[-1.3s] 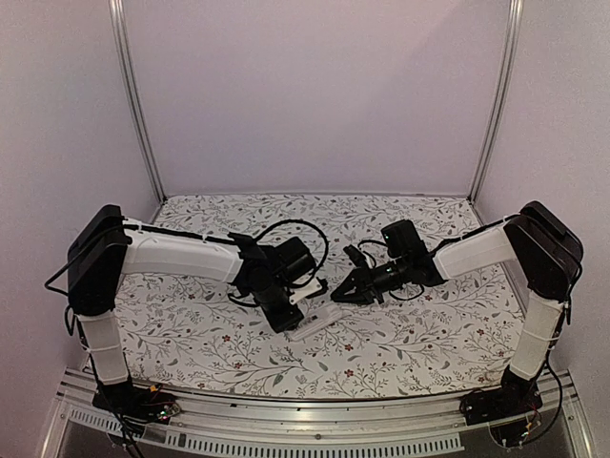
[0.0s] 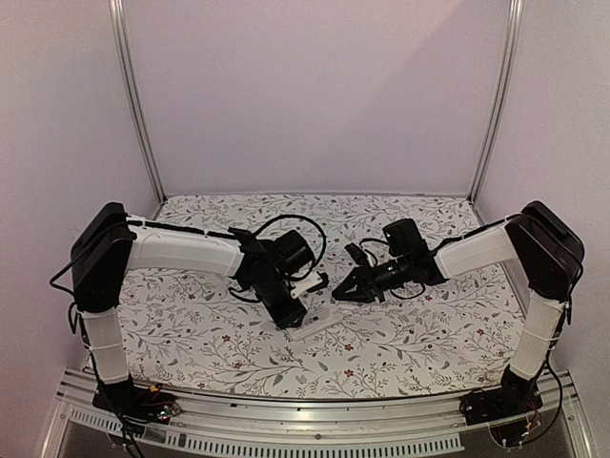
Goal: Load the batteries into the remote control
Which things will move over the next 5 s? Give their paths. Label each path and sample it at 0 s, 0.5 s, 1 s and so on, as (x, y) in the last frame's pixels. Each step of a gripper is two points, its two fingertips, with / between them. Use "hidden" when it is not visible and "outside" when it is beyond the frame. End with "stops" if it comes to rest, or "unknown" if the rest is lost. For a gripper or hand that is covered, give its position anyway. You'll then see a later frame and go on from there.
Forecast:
white remote control: (315, 323) (315, 323) (315, 323) (317, 318) (328, 291) (342, 253) (344, 249) (343, 248) (335, 248) (335, 269) (335, 297)
robot's left gripper: (288, 310)/(298, 326) (276, 316)/(286, 334) (291, 298)/(308, 322) (301, 315)/(313, 333) (306, 319)/(315, 334) (332, 250)/(339, 265) (341, 250)/(339, 266) (341, 253)/(338, 268) (324, 237)/(329, 262) (244, 213)/(272, 217) (235, 227)/(265, 230)
robot's right gripper: (334, 294)/(336, 296) (334, 294)/(337, 296) (354, 264)/(364, 276) (383, 248)/(398, 257) (409, 233)/(428, 235) (397, 238)/(404, 229) (375, 235)/(366, 214) (348, 239)/(341, 224) (333, 231)/(333, 223) (318, 248)/(332, 242) (313, 288)/(326, 276)

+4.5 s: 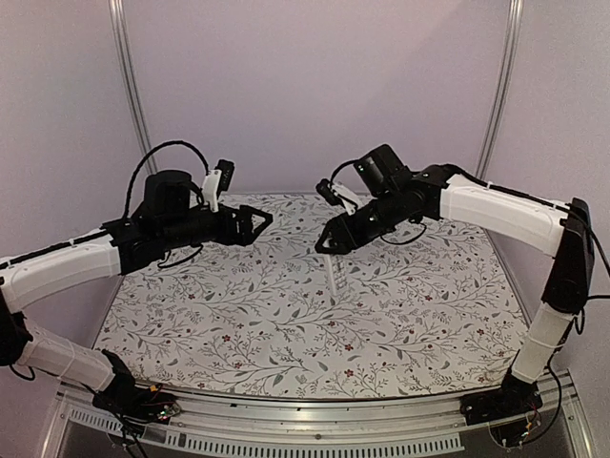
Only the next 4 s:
white remote control: (335, 270) (335, 298) (335, 306) (335, 310) (335, 310) (335, 310) (327, 315) (320, 318) (317, 318)
robot's left gripper: (243, 215)/(271, 219) (235, 227)/(265, 230) (237, 230)/(267, 234) (236, 231)/(266, 234) (237, 232)/(267, 236) (238, 235)/(269, 240) (238, 235)/(269, 241) (238, 235)/(269, 241) (237, 220)/(268, 222)
robot's right gripper: (317, 251)/(331, 244) (313, 291)/(326, 279) (316, 308)/(328, 294) (310, 312)/(326, 294) (335, 295)/(356, 277) (360, 296)/(383, 275) (347, 319)/(368, 296) (333, 328)/(357, 307) (349, 278)/(378, 265)

